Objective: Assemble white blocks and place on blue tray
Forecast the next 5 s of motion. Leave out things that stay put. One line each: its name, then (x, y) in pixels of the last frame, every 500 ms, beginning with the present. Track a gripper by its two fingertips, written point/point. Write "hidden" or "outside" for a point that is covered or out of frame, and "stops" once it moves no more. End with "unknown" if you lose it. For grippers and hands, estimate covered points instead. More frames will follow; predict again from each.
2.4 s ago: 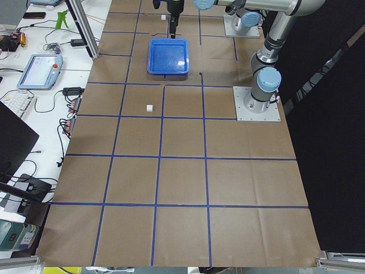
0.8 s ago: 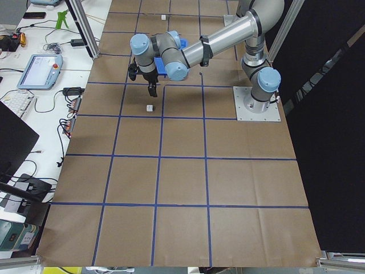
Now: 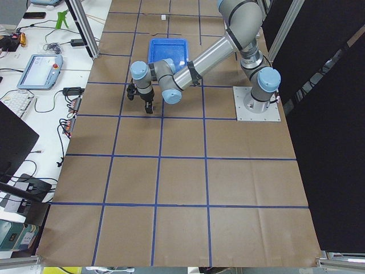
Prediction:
small white block: (149, 108) (148, 100) (147, 92) (151, 78) (160, 60) (166, 55) (171, 57) stops
robot's left gripper: (151, 113)/(152, 101) (150, 111)/(151, 106) (147, 103)/(149, 99) (148, 75)/(152, 73) (157, 58)/(162, 57) (167, 54)/(172, 54) (170, 58)/(175, 58) (170, 58)/(175, 58) (168, 57)/(177, 57) (164, 46)/(177, 46) (169, 37)/(184, 35)
robot's right gripper: outside outside outside (165, 11)/(154, 11) (167, 15)/(156, 15) (169, 17)/(158, 17) (171, 18)/(161, 18) (169, 19)/(162, 19) (166, 17)/(162, 16) (164, 11)/(159, 11) (168, 20)/(163, 20)

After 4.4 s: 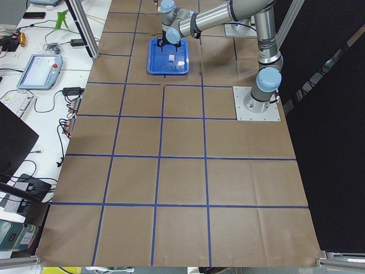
small white block: (160, 9) (163, 20) (165, 31) (167, 42) (169, 47) (170, 50) (171, 52) stops
robot's left gripper: (164, 49)/(177, 49) (168, 38)/(182, 37) (171, 35)/(185, 31) (175, 33)/(183, 25) (175, 31)/(179, 21) stops
robot's right gripper: (164, 11)/(159, 10) (167, 17)/(162, 17) (169, 31)/(165, 31) (171, 44)/(166, 43) (173, 50)/(168, 49) (173, 53)/(169, 52) (175, 54)/(170, 54) stops

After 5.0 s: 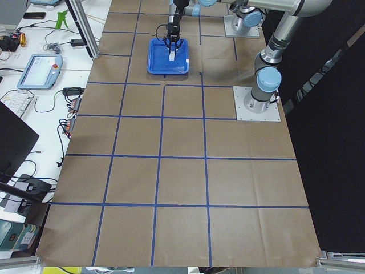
robot's right gripper: (176, 55)/(171, 55) (175, 56)/(171, 56) (175, 56)/(171, 56) (176, 57)/(172, 56) (176, 57)/(172, 56) (176, 56)/(171, 56) (176, 57)/(170, 56) (178, 54)/(166, 52) (174, 46)/(163, 44) (175, 31)/(166, 27) (181, 15)/(176, 8)

